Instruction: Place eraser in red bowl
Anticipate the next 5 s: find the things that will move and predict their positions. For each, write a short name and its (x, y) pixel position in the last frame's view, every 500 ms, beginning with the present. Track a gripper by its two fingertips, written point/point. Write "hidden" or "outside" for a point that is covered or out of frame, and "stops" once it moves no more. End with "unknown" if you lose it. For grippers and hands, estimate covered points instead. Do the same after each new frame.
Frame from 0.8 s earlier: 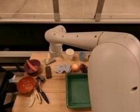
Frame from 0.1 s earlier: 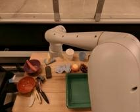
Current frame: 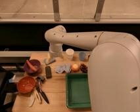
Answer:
robot's right gripper: (50, 63)/(65, 60) (50, 63)/(65, 60) (50, 63)/(65, 60) (50, 63)/(65, 60) (41, 65)/(56, 60) (37, 67)/(51, 61) (38, 67)/(52, 62) (41, 70)/(55, 66) (42, 73)/(55, 69) (43, 74)/(56, 70) (46, 74)/(52, 72)

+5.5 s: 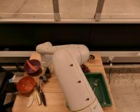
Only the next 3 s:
black eraser: (48, 72) (46, 67) (40, 65) (31, 71) (27, 75) (26, 77) (25, 79)
robot's right gripper: (49, 73)/(49, 72) (48, 67)/(49, 67) (43, 65)/(44, 65) (32, 70)/(33, 70) (25, 80)/(27, 79) (23, 81)/(29, 78) (18, 83)/(33, 75)

